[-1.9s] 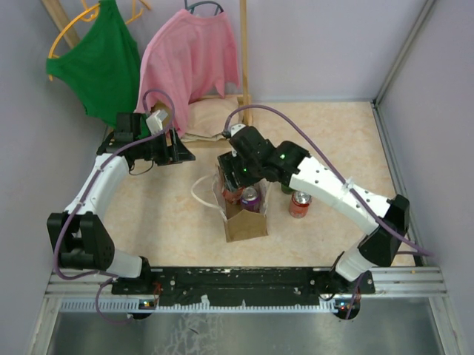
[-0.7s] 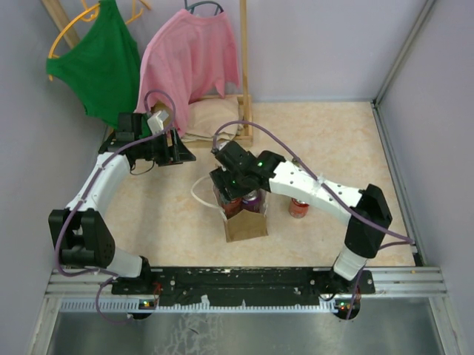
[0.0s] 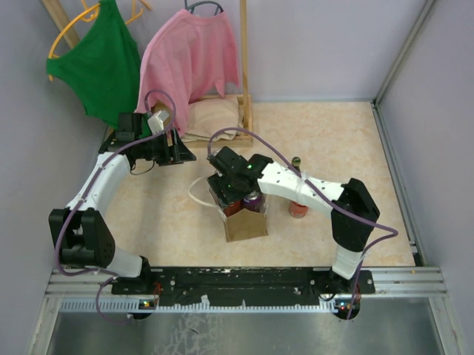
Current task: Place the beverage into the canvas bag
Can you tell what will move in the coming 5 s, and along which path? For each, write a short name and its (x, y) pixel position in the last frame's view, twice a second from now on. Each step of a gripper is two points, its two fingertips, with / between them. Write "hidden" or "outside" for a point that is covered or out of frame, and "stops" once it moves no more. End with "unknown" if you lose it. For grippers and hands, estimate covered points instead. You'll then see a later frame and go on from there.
red soda can: (300, 204) (300, 204) (300, 204) (300, 204) (300, 204) (300, 204) (300, 204) (300, 204) (302, 203) (309, 195) (316, 172)
robot's left gripper: (184, 161)/(196, 158) (185, 161)/(196, 158) (185, 161)/(197, 158) (186, 161)/(197, 158) (187, 160)/(199, 157) (210, 140)/(219, 153) (218, 180)/(222, 199) (218, 181)/(221, 200) (220, 183)/(223, 202) (227, 194)/(227, 215) (235, 204)/(233, 225)
robot's right gripper: (223, 204)/(238, 195) (222, 205)/(237, 195) (221, 206)/(237, 195) (216, 201)/(232, 191) (229, 145)/(248, 138) (297, 166)/(320, 168) (295, 196)/(317, 201) (291, 197)/(313, 201) (294, 200)/(311, 203) (301, 184)/(320, 187) (312, 172)/(332, 176)

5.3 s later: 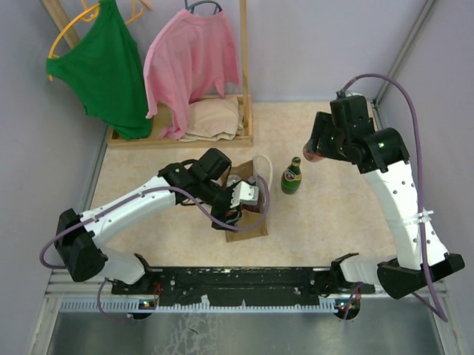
red soda can: (316, 149) (292, 136) (271, 131) (246, 148) (248, 173) (250, 198) (253, 204) (256, 205) (256, 207) (255, 209) (253, 213)
robot's left gripper: (241, 212)/(238, 231) (242, 219)/(239, 238) (239, 224)/(236, 242) (238, 225)/(234, 244) (236, 223)/(233, 242) (235, 212)/(235, 230) (229, 189)/(233, 205) (214, 171)/(220, 185) (214, 173)/(220, 186) stops
robot's right gripper: (311, 146)/(332, 150) (290, 134)/(310, 136) (270, 130)/(288, 130) (245, 148)/(262, 145) (243, 181)/(260, 176) (245, 196)/(262, 191) (246, 205)/(263, 199) (249, 206)/(267, 199) (248, 209)/(266, 203) (245, 215)/(262, 207) (245, 218)/(262, 211)

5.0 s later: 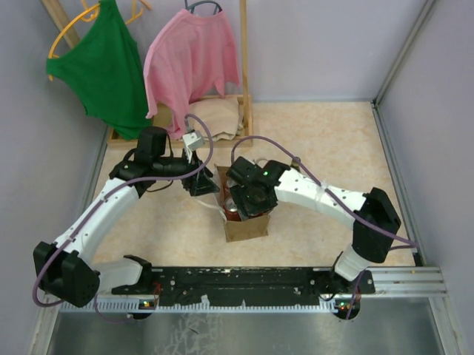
green glass bottle: (292, 177) (292, 177) (292, 177) (292, 177) (292, 177) (292, 177) (292, 177) (292, 177) (292, 174) (293, 159) (283, 132)
robot's right gripper: (245, 218)/(262, 210) (245, 219)/(262, 212) (243, 219)/(262, 210) (235, 202)/(256, 193) (244, 136)/(267, 132) (286, 153)/(304, 152) (289, 165)/(303, 164) (292, 168)/(303, 167) (292, 169)/(299, 168) (293, 152)/(301, 151) (287, 125)/(295, 125)

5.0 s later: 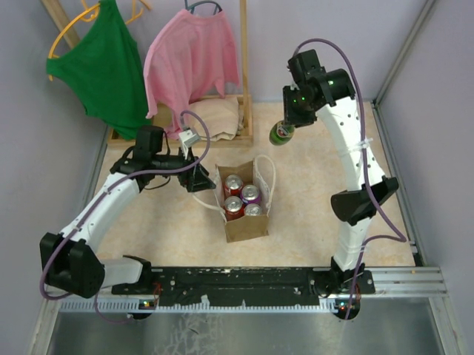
green glass bottle: (283, 132) (266, 116) (251, 141) (244, 164) (248, 168) (253, 167) (253, 168) (254, 168) (254, 170) (252, 173) (250, 178)
robot's right gripper: (287, 125)/(295, 125) (274, 111)/(282, 112) (247, 134)/(255, 133) (252, 155)/(260, 154) (256, 159)/(264, 158) (258, 158)/(265, 157) (258, 157)/(266, 156) (258, 158)/(266, 156) (255, 160)/(262, 158) (251, 163)/(259, 161) (248, 172)/(255, 169)

